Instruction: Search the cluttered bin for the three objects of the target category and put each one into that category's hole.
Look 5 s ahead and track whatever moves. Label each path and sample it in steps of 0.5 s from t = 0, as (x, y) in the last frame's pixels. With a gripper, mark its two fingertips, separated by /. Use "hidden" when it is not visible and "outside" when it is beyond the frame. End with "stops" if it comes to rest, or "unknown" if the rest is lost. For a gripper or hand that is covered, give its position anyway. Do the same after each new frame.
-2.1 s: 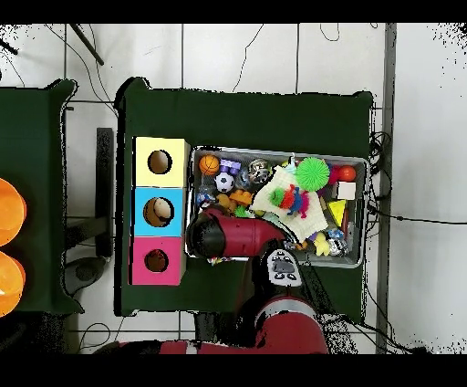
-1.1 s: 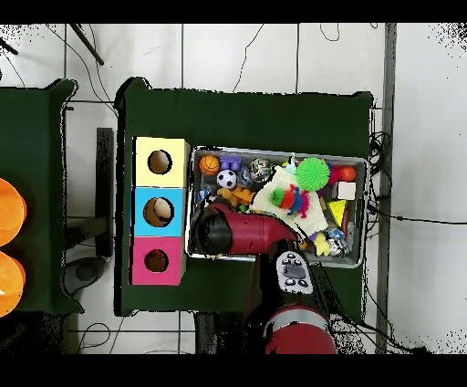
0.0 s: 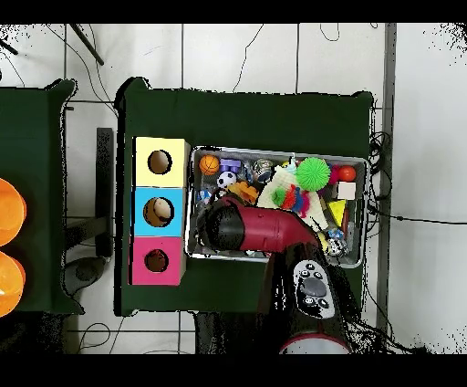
orange toy brick: (247, 193) (245, 193) (245, 193) (245, 193) (246, 193) (248, 192) (256, 188) (258, 190) (253, 191) stops
gripper: (238, 198)/(238, 198) (236, 198)/(236, 198) (239, 196)/(239, 196) (240, 195)/(240, 195) (240, 194)/(240, 194) (243, 194)/(243, 194) (257, 190)/(257, 190) (254, 195)/(254, 195) (245, 195)/(247, 196) (237, 190)/(249, 197) (237, 190)/(249, 197)

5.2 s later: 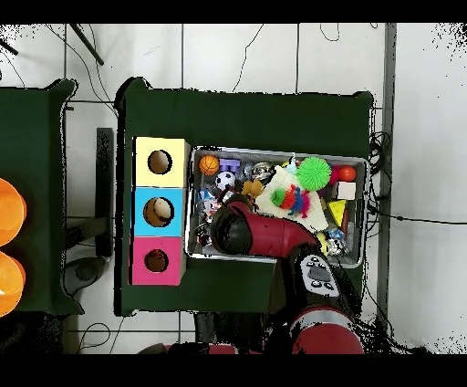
multicolored polka-dot cloth: (228, 213) (229, 212) (233, 208) (239, 203) (240, 202) (238, 202) stops
gripper: (237, 190)/(249, 197) (238, 190)/(249, 197) (251, 190)/(263, 198) (261, 190)/(272, 199) (260, 189)/(271, 198) (254, 189)/(265, 197) (248, 187)/(259, 194) (247, 186)/(258, 193) (246, 186)/(257, 193) (246, 184)/(257, 192) (248, 182)/(259, 189)

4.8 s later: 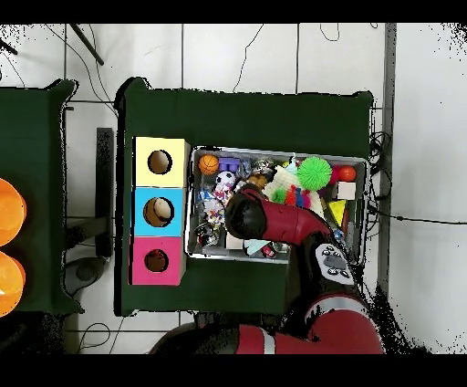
multicolored polka-dot cloth: (236, 200) (237, 200) (237, 200) (237, 200) (236, 199) (236, 197) (240, 197) (248, 196) (282, 196) (309, 203) (305, 210)
orange toy brick: (258, 186) (260, 185) (260, 185) (258, 186) (258, 186) (256, 186) (255, 187) hidden (249, 190) stops
gripper: (247, 183)/(258, 190) (249, 182)/(260, 190) (248, 182)/(259, 190) (253, 185)/(253, 185) (253, 184)/(253, 184) (256, 180)/(256, 180) (261, 188)/(261, 188) (267, 184)/(267, 184) (305, 187)/(305, 187) (329, 197)/(329, 197) (324, 199)/(324, 199)

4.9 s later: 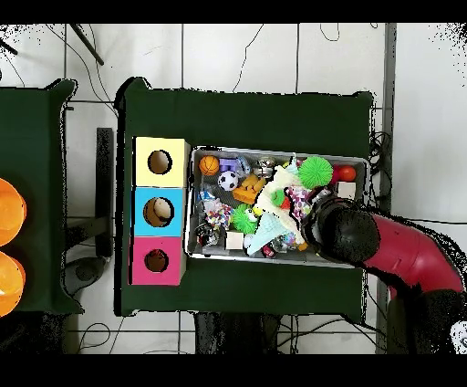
multicolored polka-dot cloth: (306, 205) (301, 231) (294, 253) stops
gripper: (328, 199)/(328, 199) (312, 196)/(322, 204) (308, 194)/(321, 203) (305, 193)/(318, 203) (296, 191)/(309, 200) (285, 189)/(298, 198) (264, 184)/(277, 192) (243, 172)/(255, 180) (240, 171)/(252, 179) (243, 172)/(254, 180) (251, 174)/(262, 182)

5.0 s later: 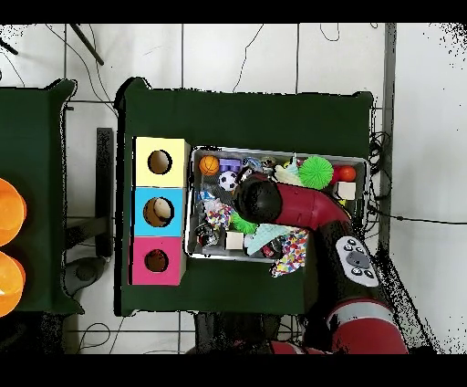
gripper: (252, 174)/(264, 182) (255, 176)/(267, 184) (254, 180)/(266, 188) (254, 183)/(266, 191) (260, 181)/(272, 189) (259, 182)/(270, 190) (258, 182)/(269, 190) (256, 181)/(267, 188) (254, 180)/(265, 188) (252, 178)/(264, 185) (255, 173)/(266, 181)

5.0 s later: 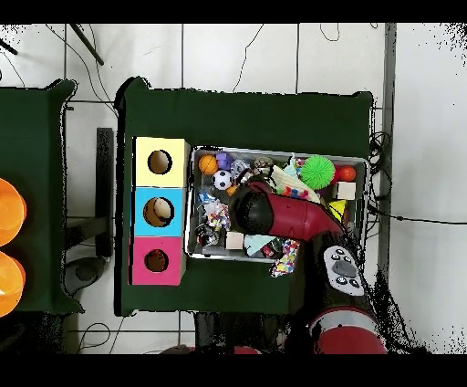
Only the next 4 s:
gripper: (254, 173)/(266, 181) (258, 178)/(269, 188) (252, 194)/(260, 208) (256, 209)/(260, 222) (271, 212)/(274, 226) (269, 217)/(269, 231) (273, 211)/(271, 225) (277, 202)/(275, 217) (284, 173)/(280, 188)

